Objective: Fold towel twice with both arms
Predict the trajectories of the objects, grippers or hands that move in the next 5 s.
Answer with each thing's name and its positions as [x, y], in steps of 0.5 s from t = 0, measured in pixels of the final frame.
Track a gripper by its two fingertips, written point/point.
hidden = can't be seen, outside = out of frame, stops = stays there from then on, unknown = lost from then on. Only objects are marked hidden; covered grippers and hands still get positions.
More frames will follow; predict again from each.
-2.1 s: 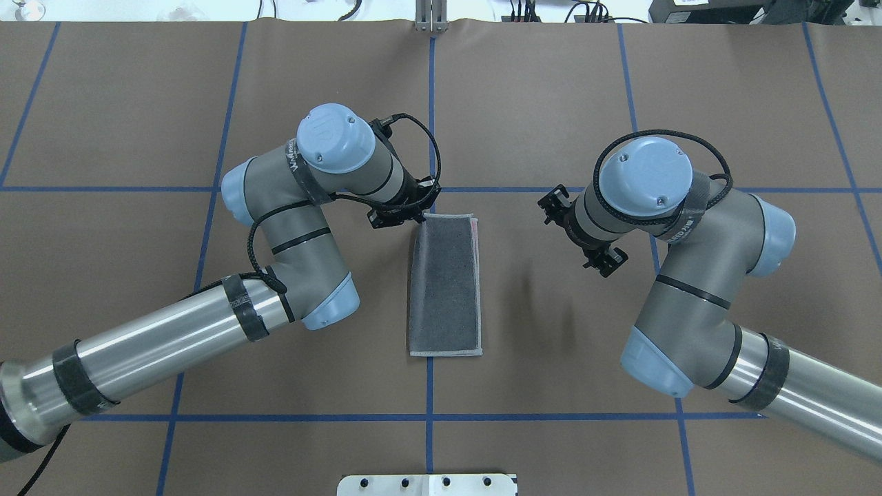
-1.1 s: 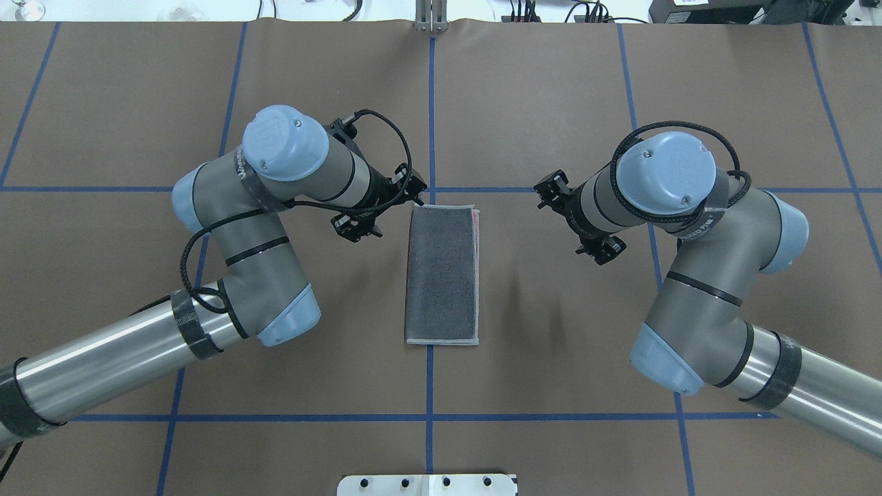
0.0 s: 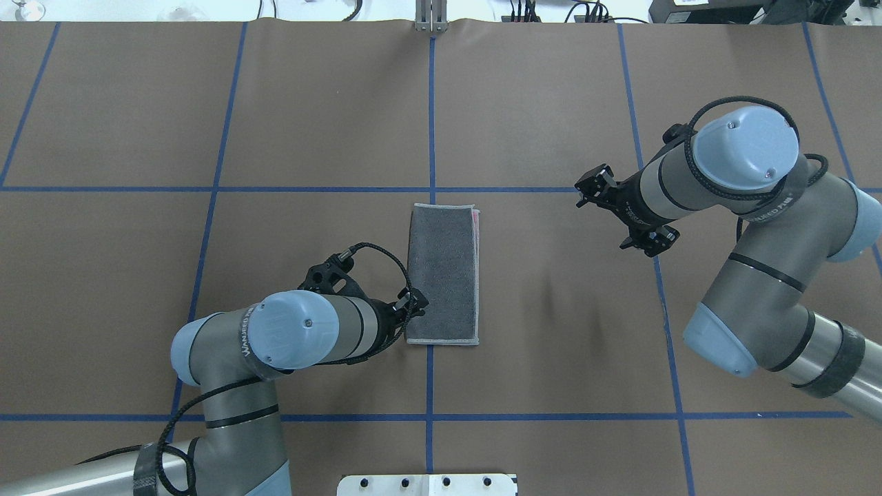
robot's left gripper: [394, 339]/[425, 311] [403, 338]/[428, 316] [406, 335]/[422, 322] [404, 337]/[422, 321] [404, 337]/[420, 322] [405, 337]/[420, 323] [406, 342]/[421, 329] [408, 344]/[420, 334] [408, 347]/[418, 338] [412, 351]/[412, 350] [413, 352]/[414, 352]

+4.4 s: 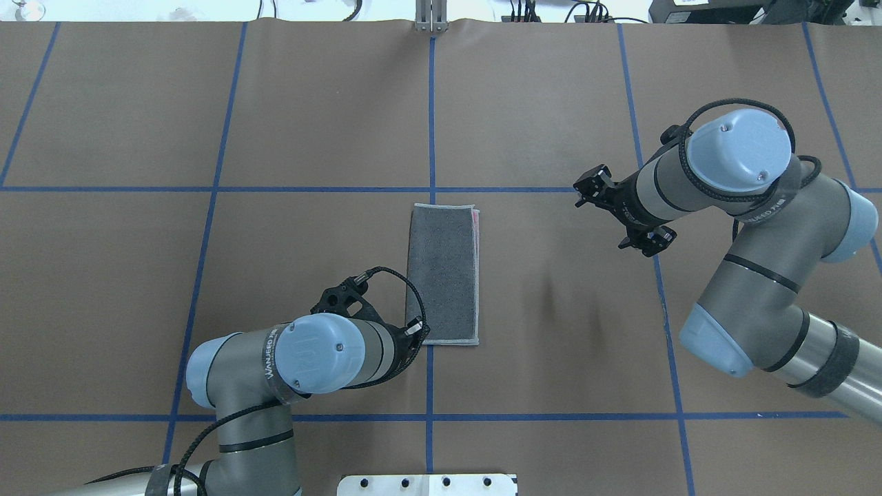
robot's left gripper: [412, 350]/[412, 349] [413, 352]/[414, 352] [405, 358]/[422, 345] [402, 360]/[423, 343] [403, 357]/[421, 344] stops

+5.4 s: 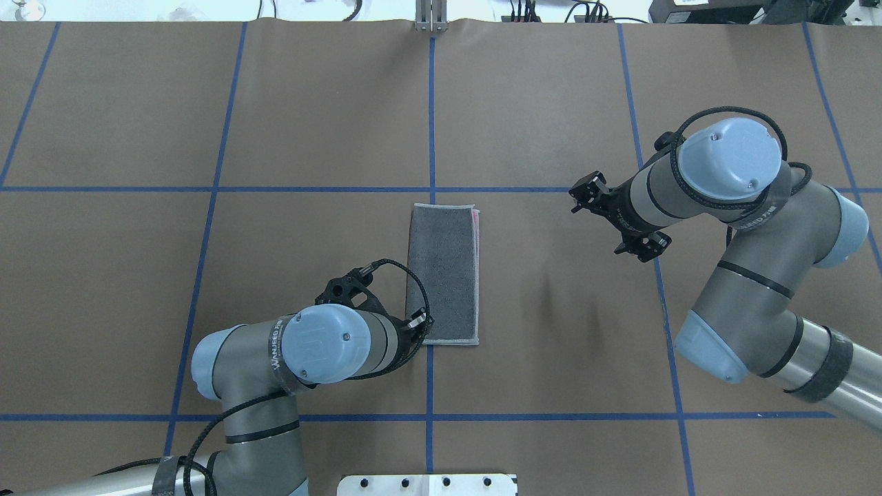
grey and pink towel: [444, 274] [444, 274] [444, 273] [445, 268] [446, 263] [446, 258] [450, 249] [454, 239] [455, 234] stops
robot's left gripper: [407, 348]/[420, 337] [410, 346]/[420, 338] [416, 337]/[416, 337] [413, 322]/[414, 322] [402, 298]/[403, 298] [401, 286]/[401, 286] [435, 254]/[436, 254] [454, 216]/[455, 216] [461, 204]/[462, 204] [463, 196]/[464, 196] [462, 190]/[462, 190]
robot's right gripper: [577, 211]/[617, 248] [578, 211]/[617, 248] [578, 211]/[617, 248] [578, 212]/[618, 248] [579, 210]/[618, 247] [591, 197]/[631, 234] [613, 179]/[655, 213] stops

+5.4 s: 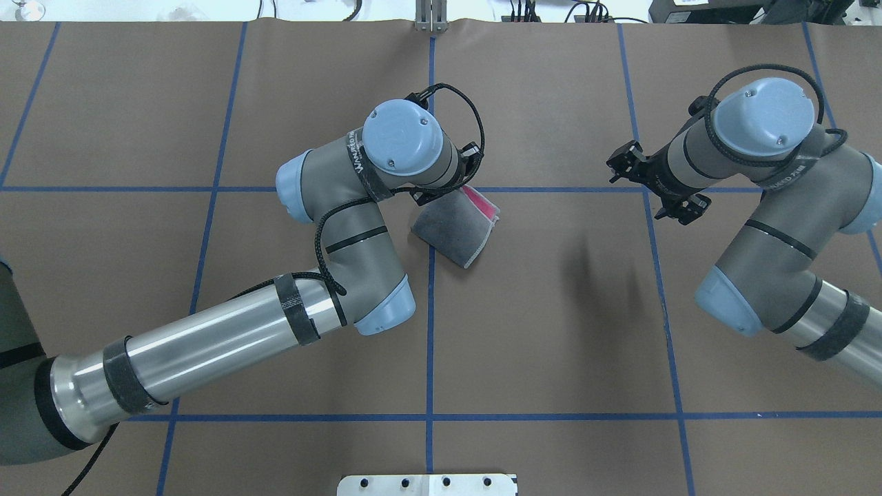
robot's left gripper: [455, 182]/[456, 182] [439, 190]/[465, 170] [428, 185]/[468, 153] [373, 183]/[413, 150] [322, 200]/[363, 167] [319, 202]/[360, 169] [315, 204]/[356, 172] [303, 210]/[344, 178] stops
robot's right gripper: [615, 181]/[657, 213] [615, 180]/[656, 213] [602, 175]/[643, 209] [535, 182]/[574, 215] [483, 189]/[522, 220] [472, 190]/[508, 217] [472, 189]/[505, 209] [466, 188]/[494, 201] [469, 189]/[498, 200] [474, 192]/[500, 202] [485, 197]/[497, 202]

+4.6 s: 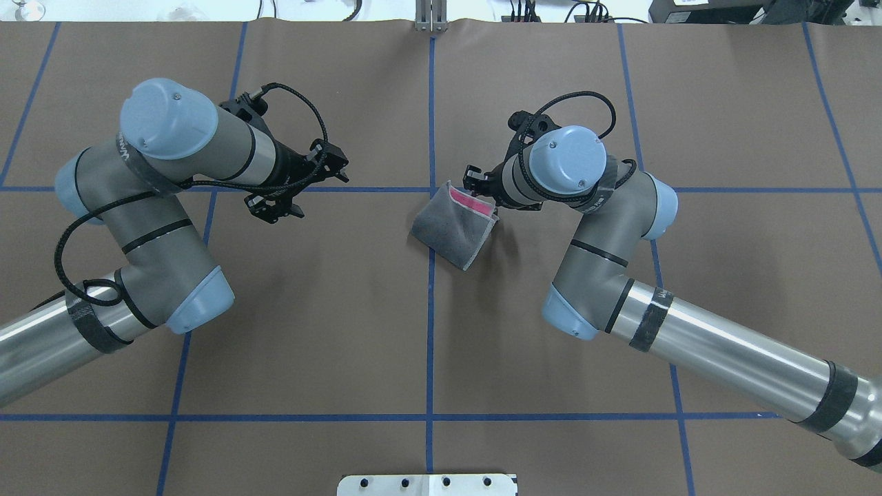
robot's left gripper: [304, 212]/[344, 180] [306, 213]/[347, 180] [310, 213]/[350, 180] [310, 212]/[351, 180] [310, 212]/[350, 180] [310, 212]/[351, 179] [310, 212]/[351, 179] [313, 211]/[354, 178] [314, 210]/[355, 177] [314, 210]/[355, 178] [337, 207]/[377, 174]
robot's right gripper: [475, 192]/[500, 202] [487, 198]/[498, 202] [492, 199]/[497, 201] [487, 198]/[502, 204] [486, 201]/[500, 206] [490, 204]/[497, 206] [495, 206]/[495, 206] [498, 207]/[498, 207] [497, 212]/[498, 212] [498, 208]/[498, 208] [500, 204]/[501, 204]

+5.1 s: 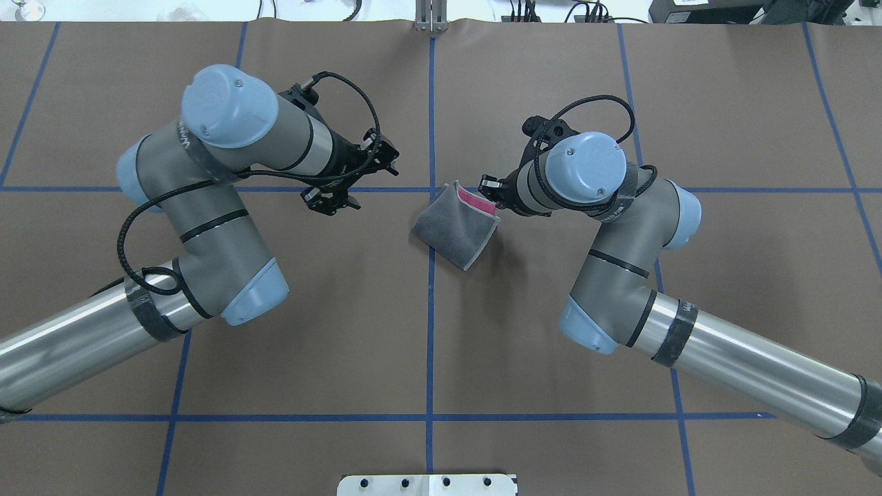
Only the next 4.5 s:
robot's left gripper: [354, 205]/[393, 171] [407, 194]/[419, 184] [435, 201]/[435, 201] [439, 205]/[439, 205] [435, 213]/[435, 213] [430, 223]/[430, 223] [425, 225]/[425, 225] [416, 229]/[416, 229] [409, 233]/[409, 233] [406, 234]/[406, 234]

